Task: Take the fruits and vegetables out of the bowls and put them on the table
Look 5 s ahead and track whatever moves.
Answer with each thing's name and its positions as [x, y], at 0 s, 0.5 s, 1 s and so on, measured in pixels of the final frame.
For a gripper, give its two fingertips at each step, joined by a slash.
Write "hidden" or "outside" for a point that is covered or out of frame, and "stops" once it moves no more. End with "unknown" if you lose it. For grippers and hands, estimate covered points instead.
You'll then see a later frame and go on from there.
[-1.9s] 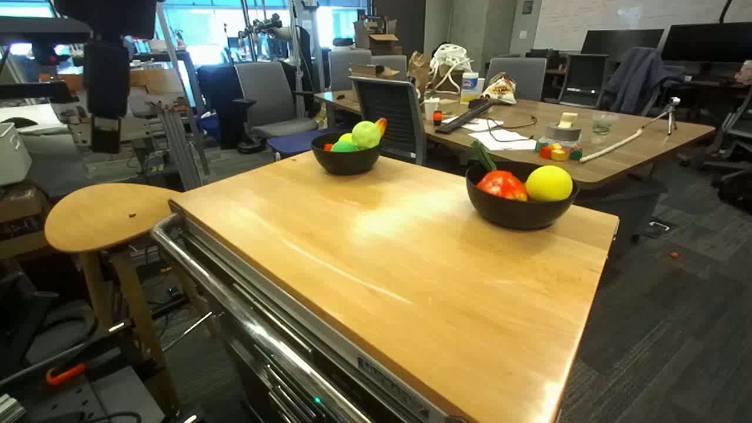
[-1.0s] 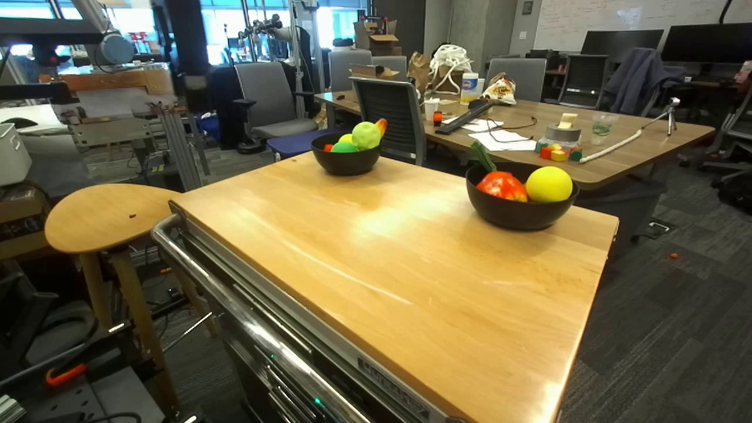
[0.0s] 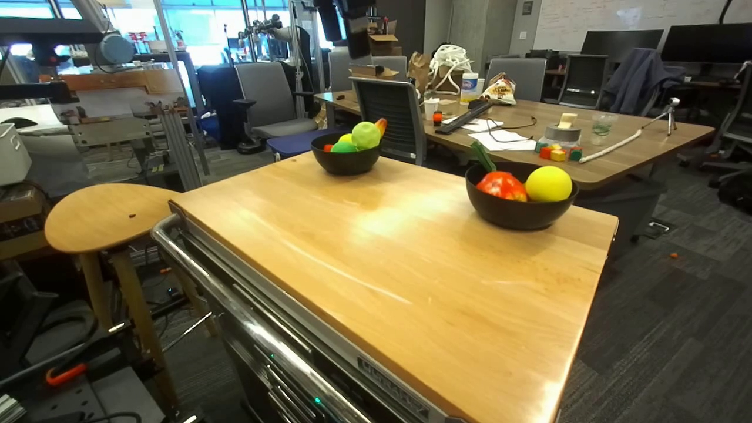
red radish with green leaves: [489, 168] [489, 168] [489, 168] [489, 168] [489, 168] [490, 169] [494, 169] [502, 166] [469, 150] [426, 131] [399, 155]
round yellow lemon: [549, 184] [549, 184] [549, 184] [549, 184] [549, 184] [549, 184] [545, 185] [535, 186] stops
gripper: [362, 55]/[336, 42] [448, 73]/[424, 59] [466, 104]/[448, 90] [469, 128]/[452, 112] [470, 153]/[454, 136] [486, 154]/[470, 138] [486, 161]/[481, 155] [493, 156]/[493, 155] [499, 127]/[498, 127] [424, 102]/[423, 101] [394, 129]/[393, 129]

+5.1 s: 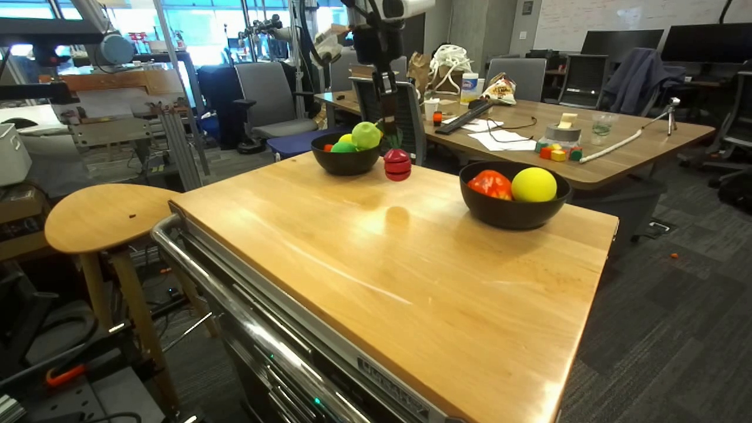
red radish with green leaves: [396, 159] [389, 173] stops
round yellow lemon: [533, 186] [533, 186] [533, 186] [533, 186] [533, 186] [533, 186] [534, 179] [517, 150] [466, 112] [421, 154] [419, 183]
gripper: [392, 133]/[391, 132] [396, 146]/[393, 137] [484, 112]/[479, 90] [509, 146]/[504, 124] [524, 167]/[519, 145] [531, 191]/[529, 171] [534, 197]/[534, 184] [532, 151]/[530, 142] [465, 118]/[462, 109] [419, 160]/[416, 149] [407, 204]/[405, 190]

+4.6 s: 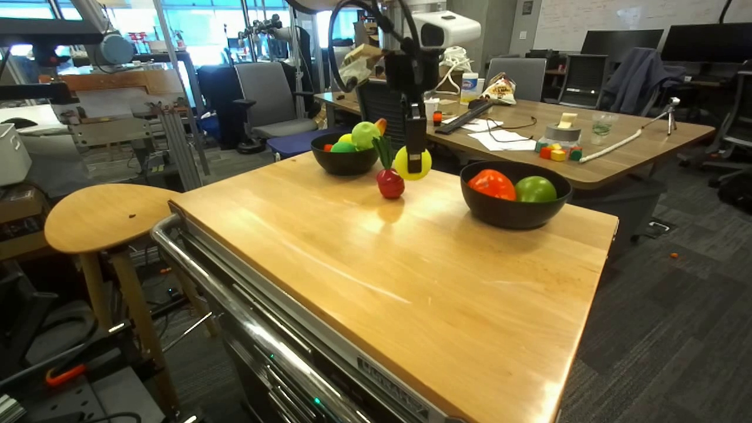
round yellow lemon: [412, 162] [421, 188] [430, 214] stops
gripper: [416, 171]/[413, 160] [408, 207]/[407, 194] [438, 209]/[436, 185] [490, 137]/[489, 104] [490, 143]/[491, 110] [485, 160]/[486, 128] [495, 177]/[494, 146] [518, 182]/[514, 152] [505, 188]/[504, 161] [499, 213]/[497, 189] [509, 211]/[509, 188]

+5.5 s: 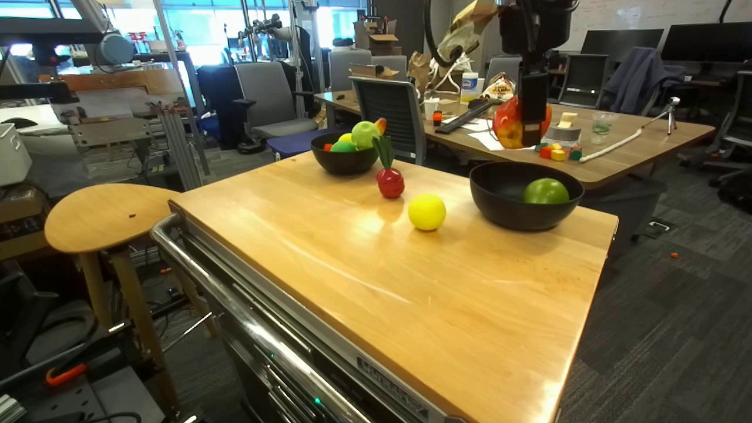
red-orange mango: [522, 122] [503, 152] [486, 194] [479, 221] [473, 245] [470, 251] stops
gripper: [533, 146]/[532, 121] [513, 177]/[515, 149] [494, 224]/[497, 192] [489, 253]/[493, 218] [487, 270]/[492, 232] [519, 204]/[520, 166] [513, 154]/[517, 119] [522, 170]/[515, 139] [508, 159]/[495, 132] [526, 164]/[511, 136] [535, 175]/[518, 148]

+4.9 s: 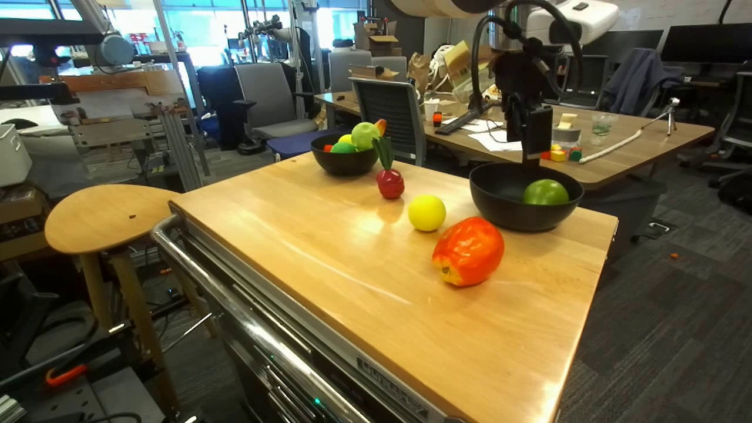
green avocado: [545, 196] [544, 195] [543, 194] [544, 193] [547, 194] [548, 194] [547, 194] [544, 194] [509, 161] [474, 128] [440, 105]
gripper: [531, 170]/[515, 143] [542, 197]/[525, 170] [553, 207]/[535, 181] [548, 194]/[538, 178] [534, 176]/[530, 170] [548, 196]/[533, 174] [563, 198]/[539, 172] [560, 218]/[538, 193] [553, 212]/[536, 192] [545, 139]/[524, 121] [452, 119]/[434, 101]

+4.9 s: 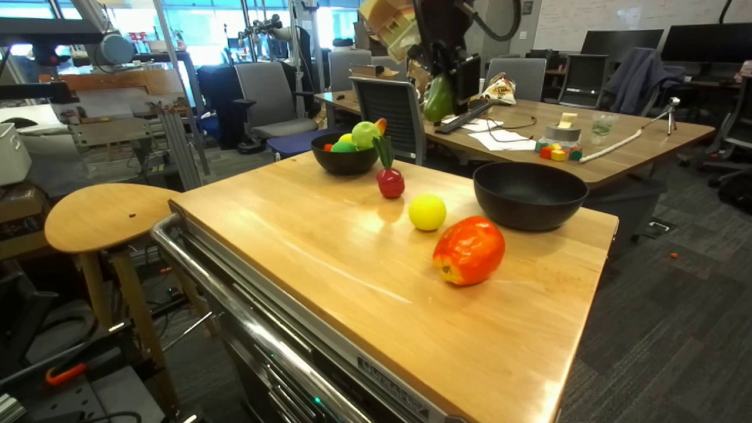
green avocado: [443, 99] [419, 146] [415, 182] [413, 194] stops
gripper: [462, 114]/[444, 96] [431, 162]/[414, 144] [429, 202]/[413, 184] [441, 200]/[419, 175] [430, 130]/[402, 113] [399, 117]/[371, 101] [389, 124]/[362, 107] [387, 128]/[362, 114] [385, 141]/[362, 127] [378, 147]/[357, 134] [372, 148]/[359, 140]

